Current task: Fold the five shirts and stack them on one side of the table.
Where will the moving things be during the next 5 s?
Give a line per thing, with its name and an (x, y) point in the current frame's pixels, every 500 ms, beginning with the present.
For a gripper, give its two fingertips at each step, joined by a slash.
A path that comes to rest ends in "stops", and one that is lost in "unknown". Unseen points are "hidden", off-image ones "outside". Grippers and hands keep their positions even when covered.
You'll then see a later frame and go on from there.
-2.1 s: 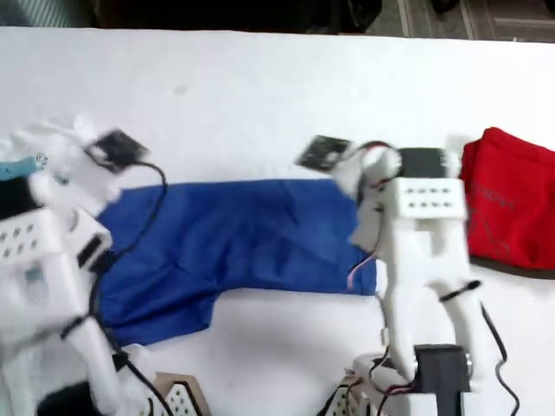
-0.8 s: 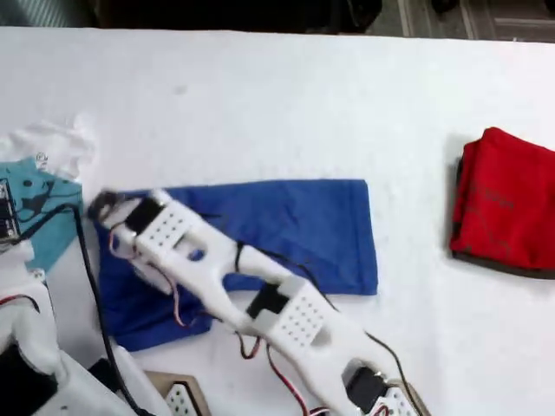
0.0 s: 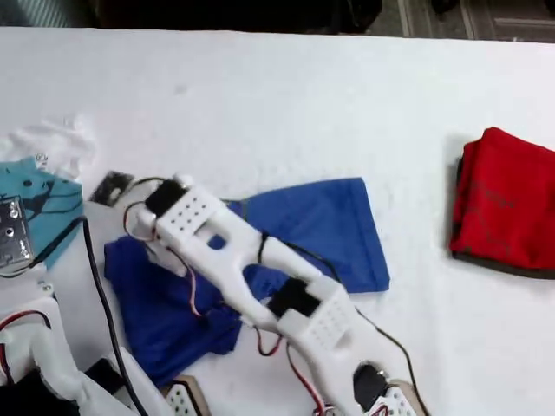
blue shirt: (236, 272) (215, 264) (209, 255) (205, 250) (208, 251) (212, 253) (212, 253) (212, 253) (230, 242) (260, 223) (260, 223)
right gripper: (179, 265)/(186, 257) (147, 238)/(154, 231) (155, 228)/(162, 220) (166, 232)/(173, 224) (187, 258)/(194, 250) (229, 247)/(236, 239) (289, 193)/(298, 187) (311, 197)/(320, 192) (341, 186)/(350, 182) (377, 166)/(386, 162) (347, 117)/(356, 114)

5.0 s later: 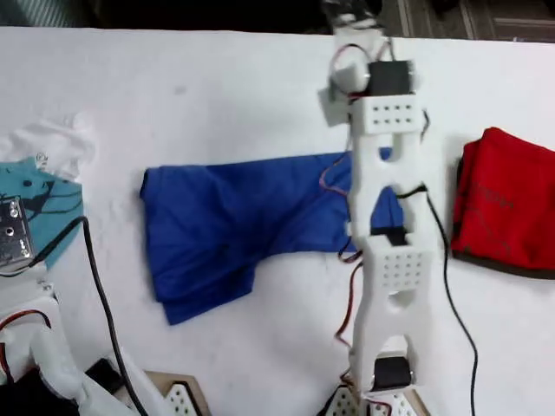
blue shirt: (260, 223) (260, 223) (260, 223) (260, 223) (260, 223) (260, 223) (257, 226) (254, 228) (252, 228) (266, 216) (272, 211)
right gripper: (347, 117)/(356, 114) (237, 224)/(245, 218) (239, 254)/(246, 246) (235, 281)/(242, 272) (210, 299)/(218, 285) (192, 325)/(206, 296) (185, 316)/(196, 294) (179, 306)/(186, 293) (177, 290)/(182, 283) (186, 250)/(191, 243) (196, 224)/(201, 216)

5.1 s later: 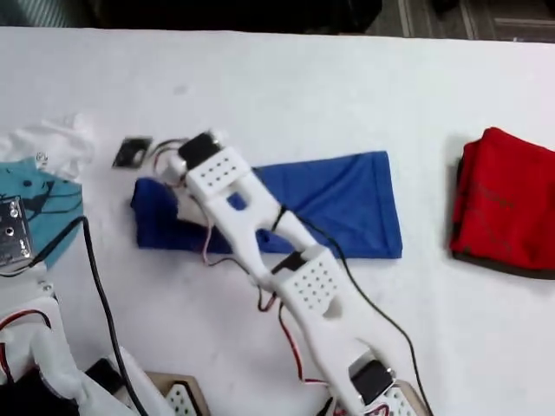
right gripper: (198, 219)/(203, 211) (193, 221)/(200, 211) (187, 220)/(195, 210) (188, 190)/(196, 181) (213, 209)/(220, 201) (231, 218)/(238, 210) (203, 220)/(210, 212) (254, 204)/(264, 194) (328, 185)/(342, 172) (346, 192)/(358, 180) (364, 199)/(375, 188)

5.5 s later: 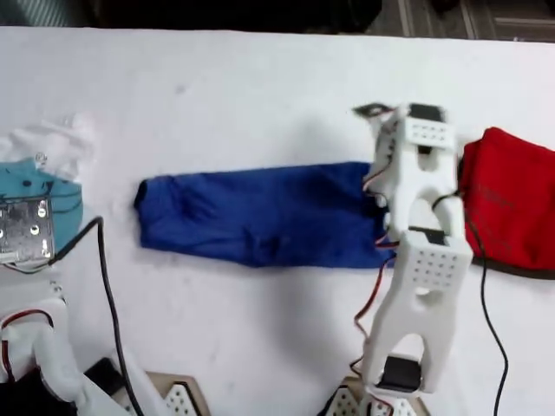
blue shirt: (280, 215) (302, 207) (259, 212) (230, 211) (225, 219) (224, 220) (222, 224) (223, 224) (231, 219) stops
right gripper: (382, 206)/(392, 197) (394, 185)/(402, 178) (289, 196)/(296, 189) (198, 199)/(207, 191) (180, 196)/(194, 183) (254, 201)/(265, 191) (270, 251)/(279, 243) (273, 196)/(282, 188) (281, 174)/(290, 167) (272, 184)/(280, 177) (288, 242)/(299, 231)

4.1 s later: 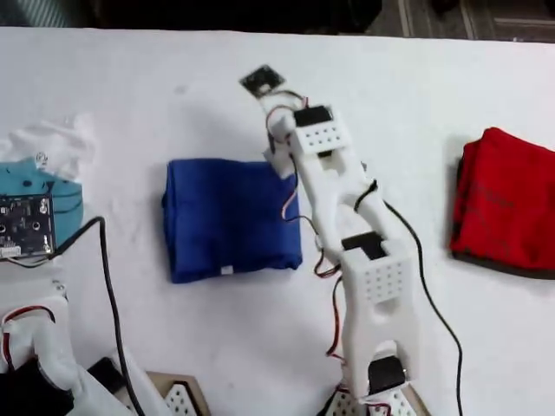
blue shirt: (232, 218) (232, 218) (232, 218) (232, 218) (232, 218) (232, 218) (257, 232) (311, 233) (313, 221) (314, 217) (313, 217)
right gripper: (283, 172)/(291, 166) (269, 187)/(277, 179) (288, 241)/(302, 229) (283, 241)/(311, 224) (269, 249)/(306, 228) (258, 255)/(292, 233) (296, 247)/(303, 239) (372, 210)/(377, 200) (369, 174)/(383, 161) (347, 184)/(368, 177) (255, 227)/(274, 221)

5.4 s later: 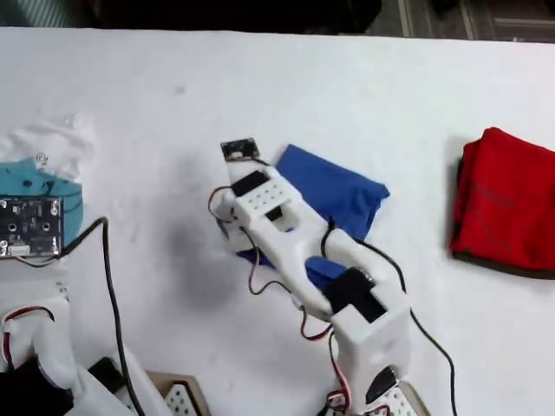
blue shirt: (311, 218) (311, 218) (311, 218) (311, 218) (311, 218) (311, 216) (325, 209) (404, 195) (483, 181) (510, 184) (521, 189)
right gripper: (241, 248)/(255, 242) (270, 243)/(289, 239) (300, 237)/(322, 237) (313, 233)/(344, 238) (304, 231)/(345, 244) (304, 232)/(337, 243) (335, 222)/(345, 224) (409, 211)/(419, 211) (483, 200)/(493, 198) (519, 200)/(529, 197) (540, 202)/(551, 198)

